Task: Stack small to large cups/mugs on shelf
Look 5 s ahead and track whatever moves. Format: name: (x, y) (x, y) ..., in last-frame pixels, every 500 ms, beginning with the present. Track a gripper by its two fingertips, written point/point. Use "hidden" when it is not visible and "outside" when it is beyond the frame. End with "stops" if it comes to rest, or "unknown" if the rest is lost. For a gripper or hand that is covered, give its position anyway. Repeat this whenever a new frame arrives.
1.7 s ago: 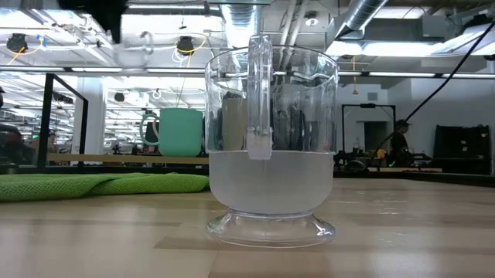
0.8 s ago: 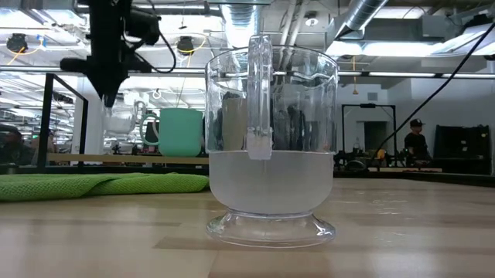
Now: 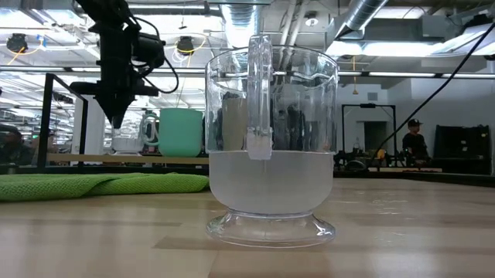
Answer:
clear footed glass mug: (271, 144) (271, 144) (271, 144) (271, 144) (271, 144) (271, 144) (271, 144) (271, 144) (271, 144) (266, 144) (240, 118)
robot's left gripper: (117, 129)/(117, 129) (123, 127)/(123, 127) (122, 127)/(123, 127) (117, 125)/(129, 125) (129, 108)/(141, 105) (181, 43)/(187, 30) outside outside (227, 74)/(234, 50) (235, 125)/(242, 107) (220, 150)/(222, 146)

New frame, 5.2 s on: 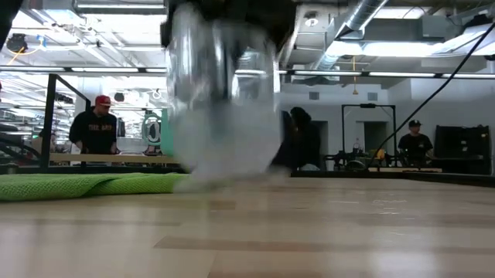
clear footed glass mug: (224, 101) hidden hidden hidden hidden hidden hidden (163, 22) (110, 67) (113, 86) (117, 105)
robot's left gripper: (218, 138)/(219, 138) outside outside outside outside outside outside (154, 32)/(154, 32) (102, 72)/(102, 72) (109, 98)/(109, 98) (108, 112)/(108, 112)

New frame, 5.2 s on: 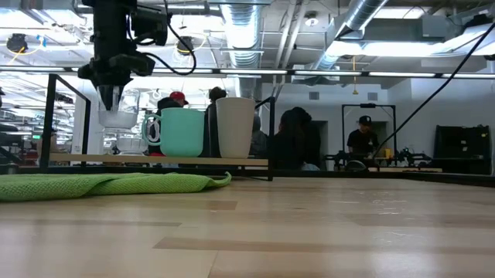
clear footed glass mug: (118, 112) (120, 118) (122, 120) (120, 126) (120, 127) (121, 127) (122, 127) (124, 129) stops
robot's left gripper: (112, 113)/(112, 113) (113, 120)/(113, 120) (114, 120)/(114, 120) (110, 128)/(110, 128) (114, 128)/(114, 128) (114, 128)/(114, 128) (115, 128)/(115, 128) (117, 130)/(117, 130) stops

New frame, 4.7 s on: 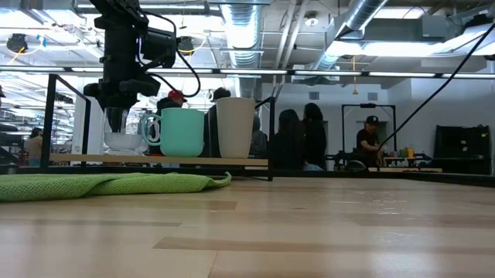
robot's left gripper: (116, 133)/(116, 133) (114, 132)/(118, 133) (120, 127)/(128, 127) (118, 124)/(127, 124) (126, 102)/(137, 99) (164, 7)/outside (135, 17)/(140, 5) (117, 9)/outside (105, 46)/(104, 30) outside outside
robot's right gripper: outside outside outside outside outside outside outside outside outside/(424, 3) outside outside

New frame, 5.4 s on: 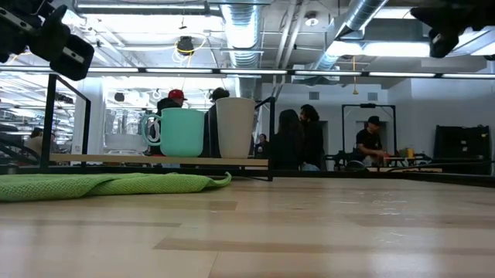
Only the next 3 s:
robot's left gripper: (63, 8)/outside (66, 11)/outside (80, 32)/(51, 10) (82, 39)/(54, 18) stops
robot's right gripper: outside/(414, 13) (415, 19)/(400, 37) (415, 40)/(399, 56) (415, 49)/(400, 65) stops

